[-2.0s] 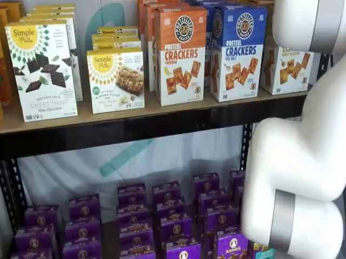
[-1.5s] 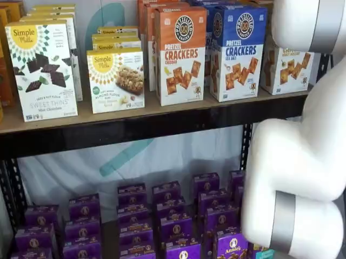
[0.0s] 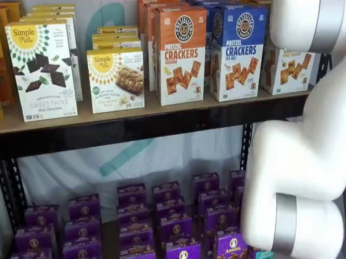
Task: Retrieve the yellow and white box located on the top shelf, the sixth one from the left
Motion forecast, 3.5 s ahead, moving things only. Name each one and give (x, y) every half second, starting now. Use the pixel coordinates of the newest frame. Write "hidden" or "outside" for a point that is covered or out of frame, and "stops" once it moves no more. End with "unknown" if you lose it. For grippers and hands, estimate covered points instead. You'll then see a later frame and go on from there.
yellow and white pretzel cracker box: (290, 47) (290, 47) (289, 47) (291, 45) (297, 48) (302, 52) (299, 59) (294, 62)

